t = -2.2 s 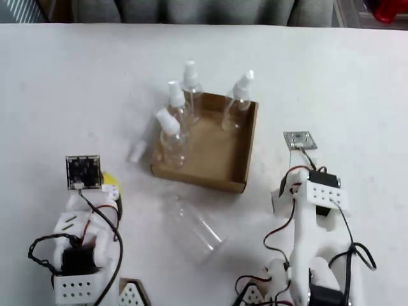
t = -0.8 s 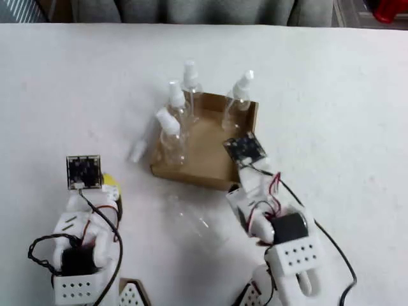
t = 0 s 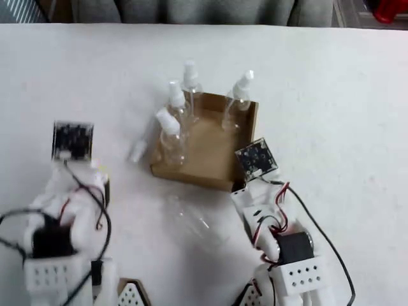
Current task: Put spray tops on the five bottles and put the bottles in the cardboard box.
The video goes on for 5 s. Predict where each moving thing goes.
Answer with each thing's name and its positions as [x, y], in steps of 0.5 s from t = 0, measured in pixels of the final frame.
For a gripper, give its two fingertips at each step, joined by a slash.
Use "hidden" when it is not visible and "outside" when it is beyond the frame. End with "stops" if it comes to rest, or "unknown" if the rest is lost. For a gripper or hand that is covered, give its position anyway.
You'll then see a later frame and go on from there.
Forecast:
white spray top: [138, 150] [138, 150] hidden hidden hidden hidden hidden hidden hidden [37, 204] [37, 204]
left gripper: [91, 167]/[99, 165] [107, 148]/[122, 149] [127, 138]/[150, 142] [129, 135]/[150, 140] [133, 141]/[151, 146] [117, 145]/[133, 147] [72, 152]/[85, 149] [22, 175]/[33, 168] [16, 205]/[27, 193] [21, 210]/[41, 193] [19, 209]/[35, 206]

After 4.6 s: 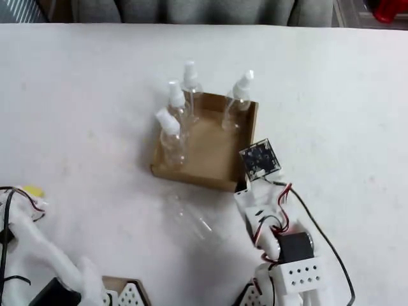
left gripper: [22, 211]/[43, 193] [18, 209]/[33, 209] [27, 204]/[41, 206] [35, 199]/[49, 203] [37, 198]/[51, 203] [37, 198]/[51, 204] [44, 192]/[58, 198] [48, 183]/[61, 190] [33, 186]/[41, 196] [34, 189]/[39, 201] [33, 190]/[38, 201]

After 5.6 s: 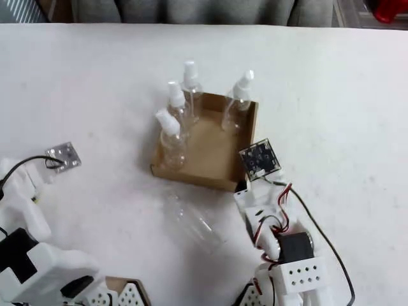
white spray top: hidden hidden hidden hidden hidden hidden hidden [71, 182] [65, 175] stops
clear plastic bottle: [194, 222] [194, 222] [194, 222] [194, 222] [194, 222] [194, 222] [194, 222] [194, 224] [193, 229] [191, 231] [190, 233]
left gripper: [31, 190]/[36, 201] [33, 187]/[52, 193] [35, 184]/[57, 193] [32, 180]/[49, 194] [31, 187]/[52, 203] [30, 191]/[40, 201] [52, 180]/[65, 185] [69, 170]/[82, 171] [62, 166]/[76, 164] stops
right gripper: [240, 180]/[247, 178] [242, 179]/[249, 177] [243, 179]/[250, 177] [244, 179]/[250, 177] [244, 179]/[250, 177] [244, 179]/[250, 177] [240, 182]/[246, 179] [231, 188]/[237, 184] [204, 204]/[211, 196] [182, 220]/[200, 202] [175, 226]/[196, 205]

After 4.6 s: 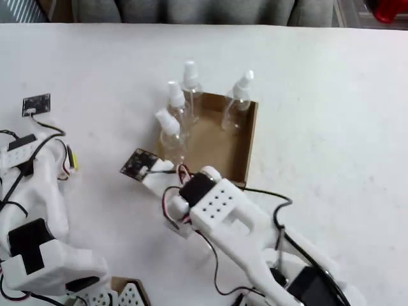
white spray top: [65, 175] [65, 175] [65, 175] [65, 175] [65, 175] [65, 175] [65, 175] [65, 175] hidden hidden [2, 69]
clear plastic bottle: [191, 232] [189, 233] [189, 233] [190, 233] [193, 233] [201, 215] [204, 150] [177, 151] [155, 171] [145, 185] [135, 203]
left gripper: [62, 166]/[76, 164] [62, 166]/[76, 164] [62, 166]/[76, 164] [62, 166]/[76, 164] [62, 166]/[76, 164] [62, 166]/[76, 164] [62, 166]/[76, 164] [62, 166]/[76, 164] [40, 144]/[54, 139] [3, 106]/[18, 96] [0, 73]/[16, 57]
right gripper: [178, 224]/[198, 203] [174, 226]/[196, 206] [177, 228]/[198, 208] [177, 229]/[197, 212] [179, 228]/[198, 212] [186, 210]/[207, 193] [186, 155]/[216, 133] [160, 154]/[192, 128] [137, 175]/[168, 147] [127, 196]/[154, 164] [116, 216]/[138, 182]

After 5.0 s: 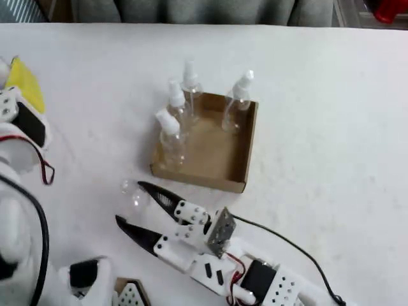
white spray top: [2, 69] [2, 61] [35, 88] [51, 121] [55, 145] [71, 153] [93, 163] [103, 166] [110, 169] [116, 178] [126, 166]
clear plastic bottle: [135, 203] [131, 207] [131, 207] [131, 207] [131, 207] [131, 207] [131, 207] [132, 206] [133, 205] [133, 206] [142, 197]
left gripper: [0, 73]/[16, 57] [0, 61]/[20, 43] [24, 89]/[57, 75] [35, 122]/[71, 106] [40, 148]/[76, 131] [58, 154]/[90, 141] [81, 161]/[110, 152] [94, 163]/[119, 157] [102, 165]/[128, 163] [105, 170]/[149, 169] [90, 166]/[133, 166]
right gripper: [116, 216]/[138, 182] [115, 221]/[132, 189] [115, 222]/[131, 190] [115, 222]/[131, 191] [115, 222]/[131, 191] [115, 222]/[131, 191] [115, 222]/[131, 191] [116, 220]/[133, 189] [117, 219]/[134, 188] [117, 219]/[135, 189] [125, 210]/[142, 180]

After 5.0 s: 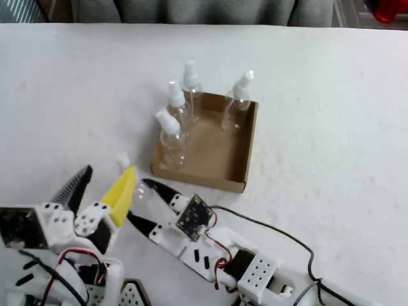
white spray top: [126, 166] [154, 139] [181, 111] [191, 80] [174, 70] [177, 99] [201, 117] [216, 111] [235, 104] [233, 105] hidden
clear plastic bottle: [142, 197] [155, 176] [168, 154] [169, 131] [158, 124] [157, 138] [163, 134] [183, 129] [215, 128] [220, 128] [228, 127]
left gripper: [90, 166]/[133, 166] [100, 162]/[128, 162] [109, 158]/[123, 158] [141, 170]/[145, 171] [178, 184]/[182, 188] [175, 165]/[180, 169] [165, 150]/[171, 151] [129, 154]/[134, 153] [65, 173]/[71, 171] [94, 176]/[100, 176] [102, 178]/[109, 179]
right gripper: [125, 210]/[142, 180] [139, 179]/[166, 154] [153, 148]/[190, 127] [153, 120]/[198, 99] [141, 114]/[181, 90] [142, 133]/[179, 110] [151, 135]/[194, 116] [172, 127]/[213, 111] [203, 121]/[237, 110] [207, 126]/[235, 116] [214, 125]/[242, 116]

